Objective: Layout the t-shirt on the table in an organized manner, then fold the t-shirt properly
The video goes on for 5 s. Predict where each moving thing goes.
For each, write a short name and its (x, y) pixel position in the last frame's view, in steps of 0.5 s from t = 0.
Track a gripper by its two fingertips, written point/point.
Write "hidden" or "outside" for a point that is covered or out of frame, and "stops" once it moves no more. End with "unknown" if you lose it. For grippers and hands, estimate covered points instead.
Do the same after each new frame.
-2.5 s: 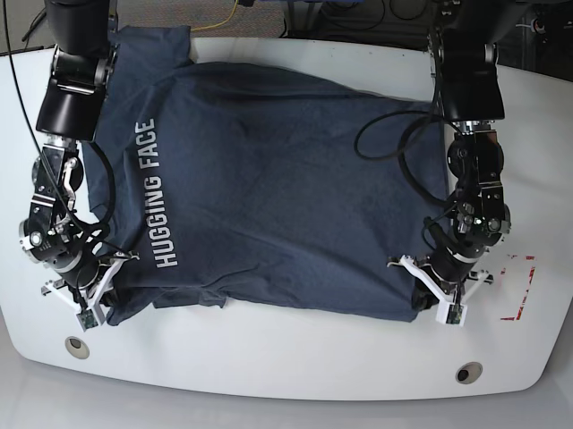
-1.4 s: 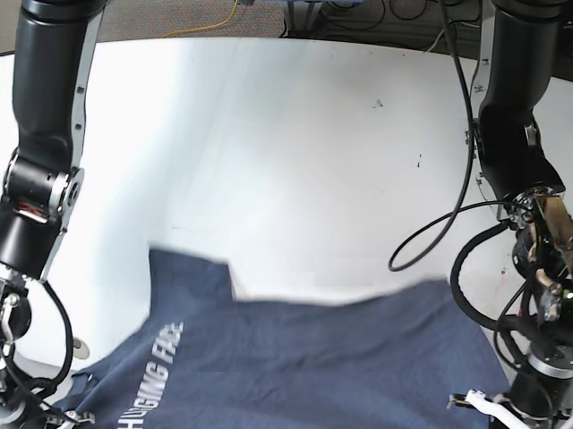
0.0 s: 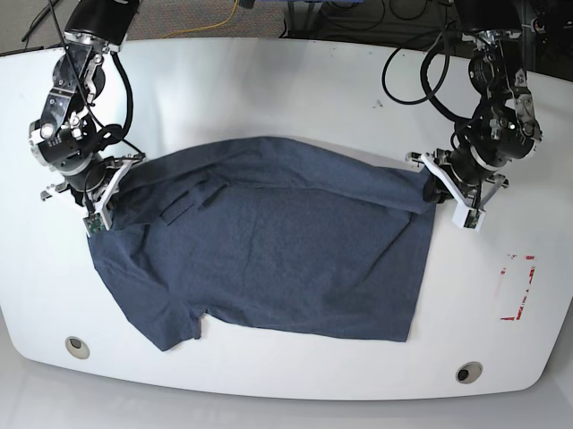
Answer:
dark blue t-shirt: (261, 240) (263, 227) (271, 219) (275, 218) (284, 217) (294, 212) stops
robot's left gripper: (430, 203)/(428, 203) (432, 165)/(430, 165) (450, 158)/(449, 157) (453, 158)/(451, 157) (464, 161)/(462, 160) (484, 172)/(482, 171) (496, 176)/(472, 171) (523, 199)/(495, 191) (523, 225)/(494, 216) (510, 228)/(487, 221) (507, 226)/(490, 221)
robot's right gripper: (113, 206)/(112, 207) (130, 166)/(119, 170) (137, 144)/(115, 152) (117, 159)/(94, 165) (126, 213)/(102, 219) (137, 201)/(114, 207) (153, 200)/(131, 207) (161, 199)/(139, 207) (164, 188)/(142, 196) (165, 176)/(147, 183) (161, 167)/(160, 167)

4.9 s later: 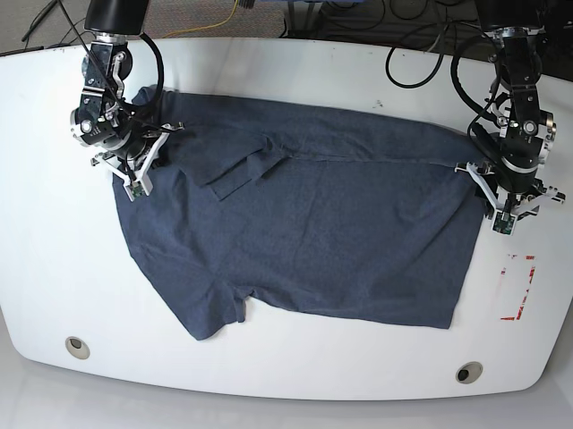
dark blue t-shirt: (295, 211) (295, 218) (296, 223) stops
robot's left gripper: (507, 227)/(490, 222) (503, 209)/(487, 204) (498, 187)/(482, 181) (495, 162)/(479, 155) (488, 149)/(467, 137) (495, 190)/(464, 176) (468, 161)/(442, 140) (500, 152)/(472, 133) (501, 156)/(473, 137) (496, 157)/(468, 138) (496, 162)/(468, 142)
robot's right gripper: (160, 165)/(160, 165) (155, 177)/(154, 177) (145, 191)/(145, 192) (144, 197)/(143, 197) (144, 197)/(144, 197) (146, 197)/(146, 197) (146, 198)/(145, 198) stops

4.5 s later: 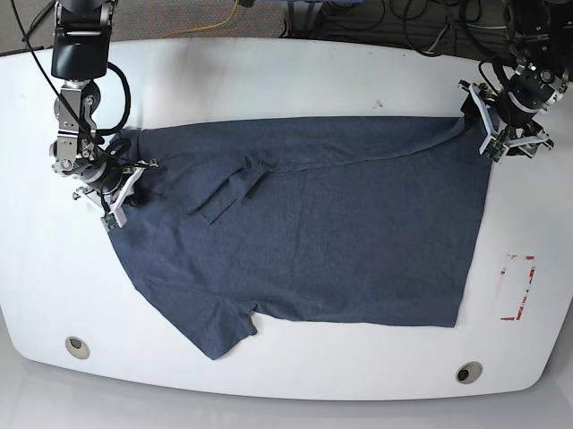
dark blue t-shirt: (298, 224) (298, 224) (298, 224) (298, 224) (298, 224) (298, 224) (298, 224) (298, 224) (298, 224) (290, 230) (288, 234)
robot's left gripper: (496, 157)/(468, 138) (496, 162)/(468, 142) (491, 149)/(466, 126) (483, 137)/(459, 113) (482, 135)/(458, 112) (486, 135)/(463, 111) (479, 128)/(470, 119) (475, 125)/(474, 124) (476, 133)/(476, 132) (475, 194)/(474, 193) (475, 206)/(475, 206)

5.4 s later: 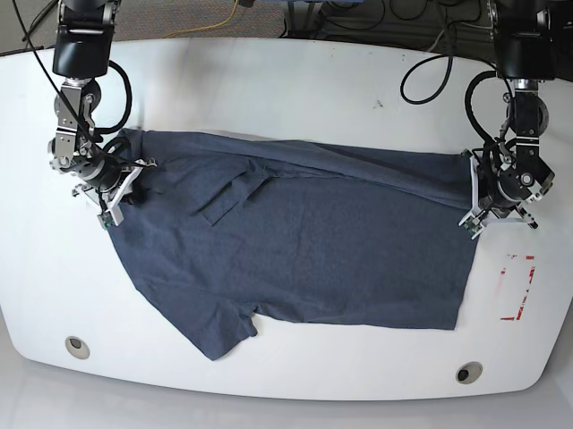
dark blue t-shirt: (286, 237) (283, 239) (283, 238) (282, 238) (281, 238) (281, 238) (281, 238) (281, 238) (278, 240) (276, 245) (275, 248)
robot's left gripper: (480, 206)/(480, 206) (471, 211)/(471, 210) (455, 207)/(455, 206) (458, 207)/(457, 206) (458, 206)/(457, 206) (458, 207)/(458, 206) (457, 200)/(456, 199) (457, 202)/(457, 201) (453, 216)/(453, 215) (443, 228)/(443, 228) (434, 218)/(434, 217)
robot's right gripper: (138, 199)/(137, 199) (132, 200)/(128, 201) (145, 222)/(122, 231) (172, 215)/(149, 224) (185, 206)/(163, 215) (202, 200)/(180, 210) (194, 202)/(187, 205) (190, 204)/(189, 204) (164, 213)/(163, 214) (155, 232)/(154, 232) (149, 243)/(148, 244)

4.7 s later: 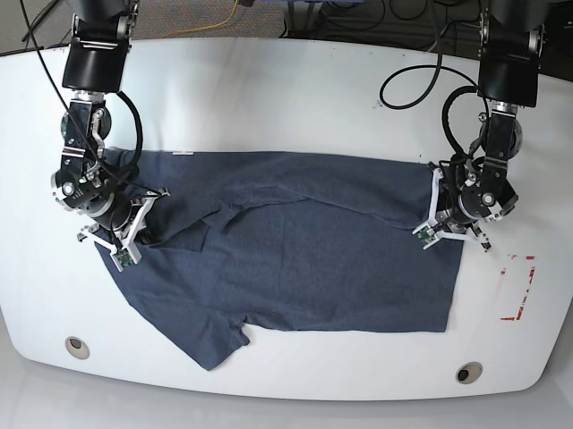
robot's left gripper: (434, 221)/(434, 220) (435, 219)/(434, 218) (446, 224)/(444, 221) (466, 268)/(451, 254) (452, 252)/(435, 238) (478, 255)/(456, 246) (494, 251)/(472, 244) (500, 249)/(478, 242) (500, 248)/(478, 241) (504, 245)/(482, 238) (508, 225)/(487, 220)
robot's right gripper: (150, 242)/(149, 242) (149, 238)/(148, 238) (155, 237)/(133, 244) (148, 244)/(116, 255) (117, 231)/(83, 239) (104, 204)/(70, 208) (113, 182)/(80, 183) (113, 177)/(83, 174) (118, 174)/(89, 170) (117, 173)/(101, 171) (110, 171)/(108, 171)

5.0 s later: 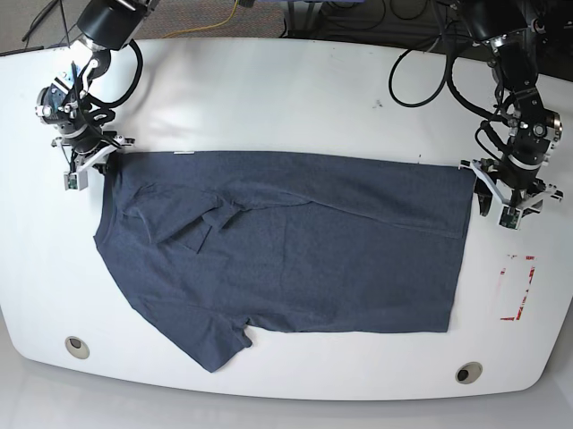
dark blue t-shirt: (278, 248) (278, 248) (278, 248) (278, 249) (277, 249) (277, 251) (283, 233) (285, 197) (289, 172) (293, 164) (295, 161)
robot's left gripper: (507, 225)/(486, 219) (501, 210)/(462, 196) (496, 200)/(457, 187) (490, 195)/(451, 183) (481, 195)/(449, 186) (460, 194)/(459, 194) (471, 169)/(470, 169) (474, 124)/(473, 123) (477, 102)/(476, 102) (486, 89)/(484, 88) (497, 93)/(481, 84)
robot's right gripper: (110, 171)/(108, 171) (110, 170)/(108, 170) (110, 170)/(108, 170) (110, 170)/(108, 170) (110, 171)/(108, 170) (110, 171)/(108, 170) (109, 150)/(106, 150) (101, 109)/(99, 109) (102, 88)/(100, 88) (103, 81)/(101, 81) (107, 79)/(94, 80)

